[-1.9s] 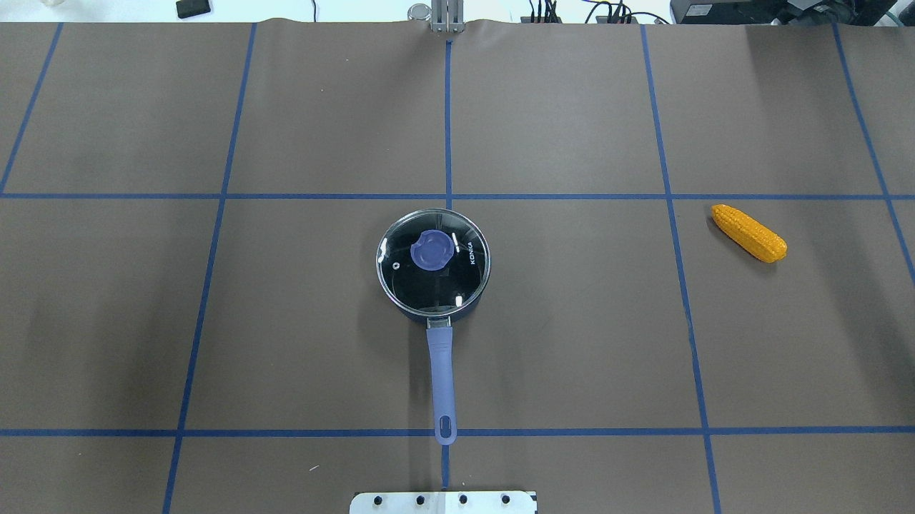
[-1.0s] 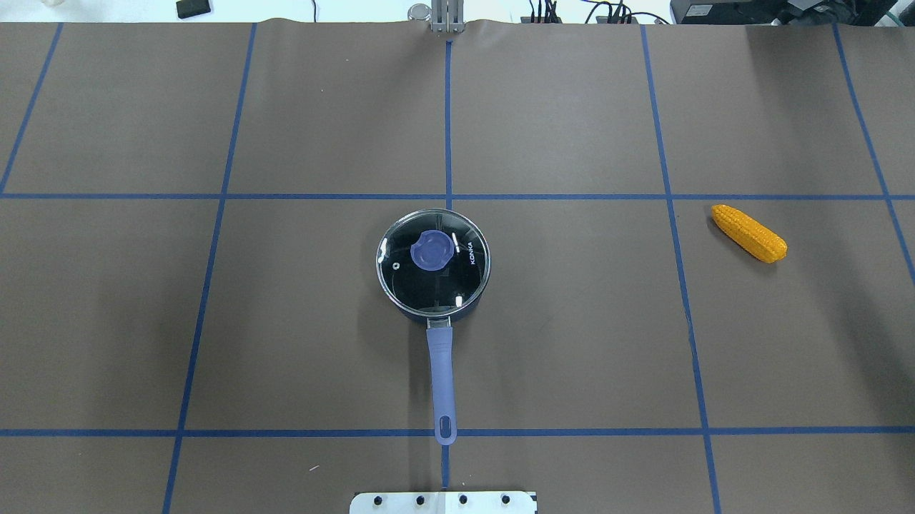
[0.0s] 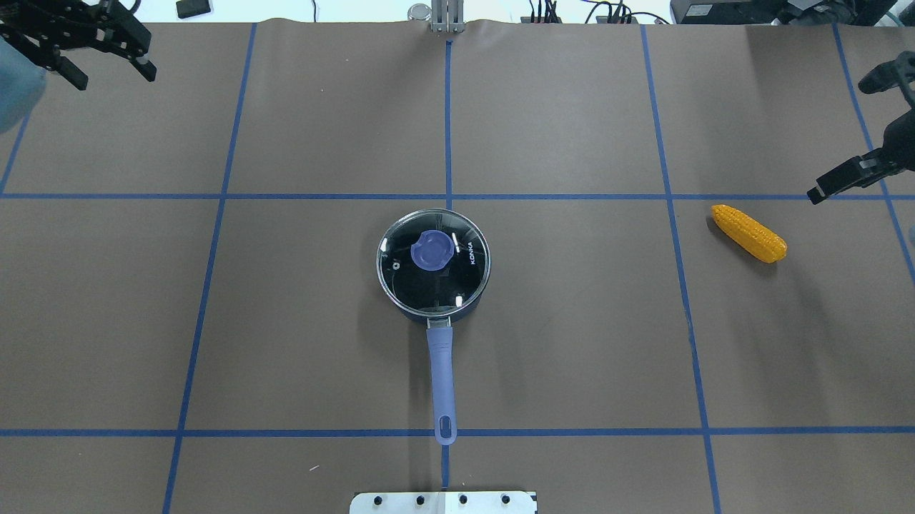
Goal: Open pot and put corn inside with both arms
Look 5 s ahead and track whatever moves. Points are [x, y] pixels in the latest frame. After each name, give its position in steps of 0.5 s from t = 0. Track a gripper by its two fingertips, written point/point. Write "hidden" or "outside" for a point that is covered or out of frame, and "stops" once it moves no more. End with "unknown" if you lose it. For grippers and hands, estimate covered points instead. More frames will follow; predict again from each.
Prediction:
yellow corn cob: [749, 233] [749, 233] [749, 233] [749, 233] [749, 233] [749, 233] [749, 233] [749, 233] [749, 233] [754, 221] [747, 199]
robot's left gripper: [86, 84]/[150, 77] [168, 104]/[232, 101] [230, 118]/[293, 118] [252, 127]/[315, 128] [260, 136]/[323, 138] [264, 142]/[326, 145] [266, 145]/[328, 147] [265, 145]/[328, 148] [265, 145]/[327, 148] [265, 145]/[327, 148] [280, 146]/[343, 148]
robot's right gripper: [813, 198]/[858, 183] [777, 210]/[820, 192] [760, 215]/[796, 195] [741, 231]/[774, 206] [740, 238]/[771, 212] [739, 243]/[768, 217] [738, 247]/[765, 223] [741, 250]/[764, 229] [745, 251]/[764, 233] [752, 238]/[766, 226] [745, 218]/[759, 205]

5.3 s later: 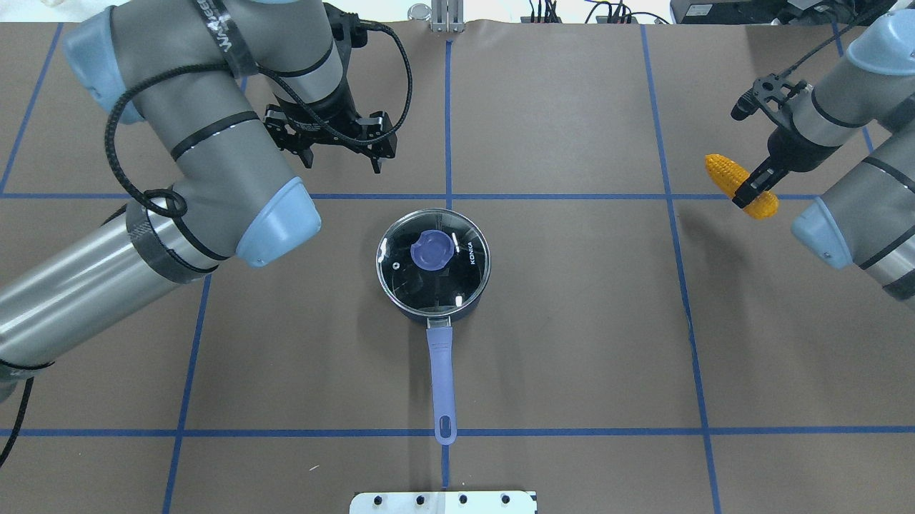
yellow corn cob: [742, 186] [715, 174] [684, 168] [673, 167] [670, 171] [668, 174] [668, 176] stops
robot's left gripper: [313, 162]/[376, 167] [359, 187]/[419, 190] [392, 202]/[450, 205] [400, 218]/[458, 221] [402, 228]/[458, 232] [403, 239]/[456, 243] [407, 250]/[457, 254] [415, 262]/[460, 265] [417, 264]/[461, 267] [418, 263]/[461, 266] [410, 257]/[464, 262]
robot's right gripper: [737, 204]/[751, 191] [713, 183]/[729, 171] [676, 183]/[693, 172] [666, 187]/[684, 176] [665, 191]/[682, 180] [663, 194]/[680, 183] stops

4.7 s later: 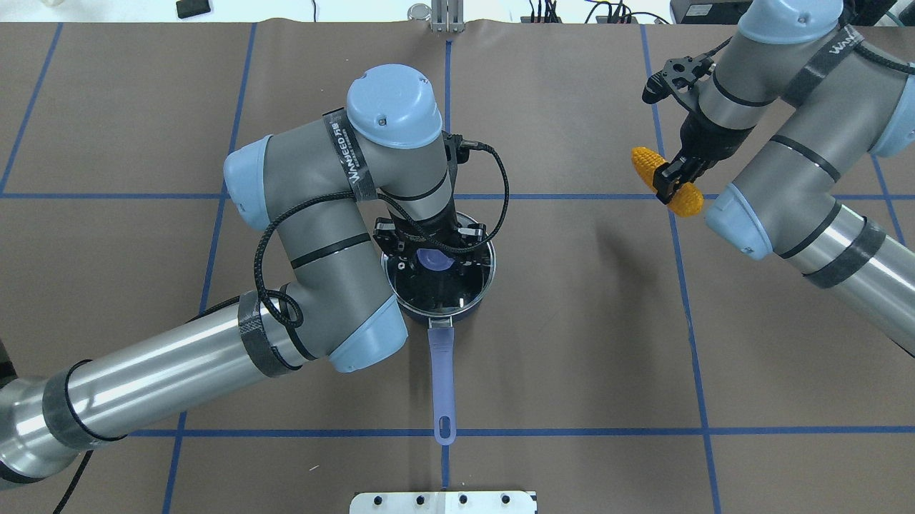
yellow corn cob: [668, 181] [666, 183] [666, 184] [666, 185] [666, 186] [666, 186] [666, 186] [653, 180] [602, 186] [545, 198] [489, 211]
glass lid with blue knob: [439, 264] [437, 264] [437, 263] [437, 263] [437, 263] [439, 263] [436, 253] [422, 223] [385, 197] [348, 179] [316, 165]
robot's left gripper: [415, 261]/[461, 265] [408, 254]/[462, 259] [412, 252]/[461, 257] [415, 253]/[462, 257] [417, 253]/[461, 257] [418, 253]/[459, 257] [416, 241]/[457, 245] [401, 211]/[443, 214] [364, 186]/[405, 189] [314, 163]/[354, 168] [278, 147]/[317, 154]
robot's right gripper: [662, 201]/[679, 189] [662, 202]/[679, 191] [661, 203]/[677, 192] [661, 204]/[678, 192] [662, 204]/[678, 193] [661, 204]/[678, 193] [661, 204]/[677, 192] [650, 199]/[667, 188] [597, 203]/[615, 192] [532, 223]/[553, 213] [470, 230]/[492, 220]

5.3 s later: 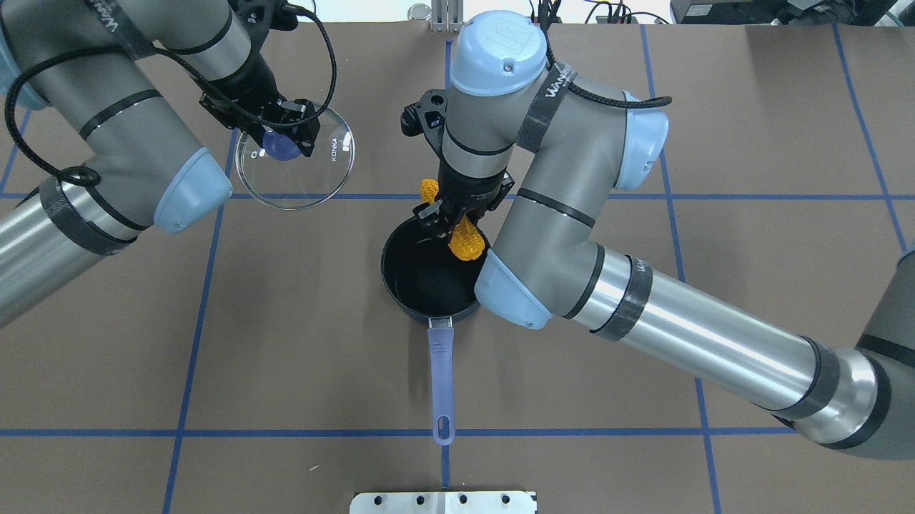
yellow corn cob: [453, 220] [444, 258] [440, 275] stops
glass lid with blue knob: [295, 156] [288, 159] [251, 161] [188, 191] [153, 210] [115, 225] [109, 234] [112, 240] [118, 242] stops
robot's left gripper: [269, 143]/[308, 151] [264, 146]/[302, 153] [225, 149]/[262, 158] [160, 176]/[195, 188] [109, 206]/[142, 219] [81, 213]/[114, 226] [81, 226]/[113, 237] [85, 229]/[117, 239] [85, 229]/[118, 240] [88, 223]/[126, 235] [51, 180]/[98, 195]
robot's right gripper: [446, 240]/[467, 229] [436, 257]/[460, 244] [421, 247]/[469, 219] [428, 202]/[478, 176] [440, 186]/[490, 161] [457, 186]/[505, 160] [460, 187]/[508, 161] [460, 186]/[508, 160] [460, 180]/[508, 154] [462, 180]/[510, 154] [533, 172]/[581, 146]

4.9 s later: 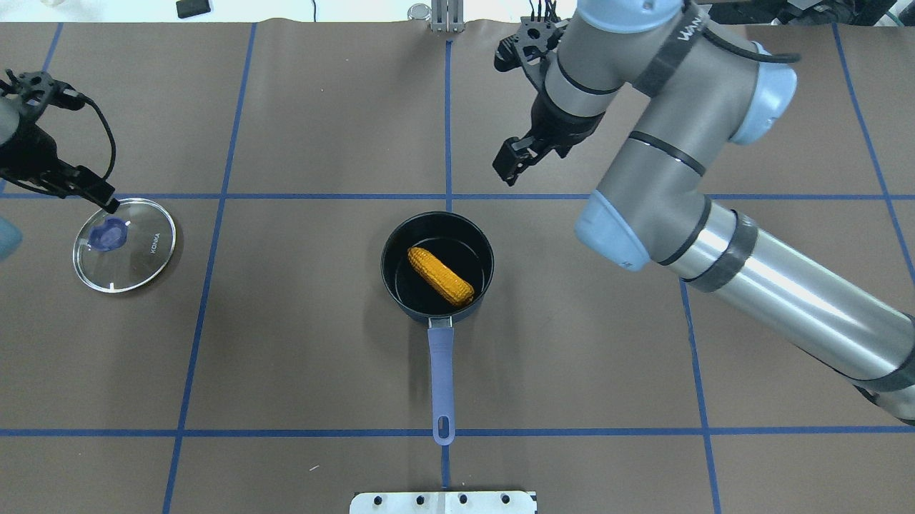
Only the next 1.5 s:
robot's left gripper: [67, 195]/[113, 209] outside/[17, 153] outside outside
robot's right gripper: [509, 178]/[556, 152] [618, 117]/[668, 94] [777, 96]/[833, 79] outside

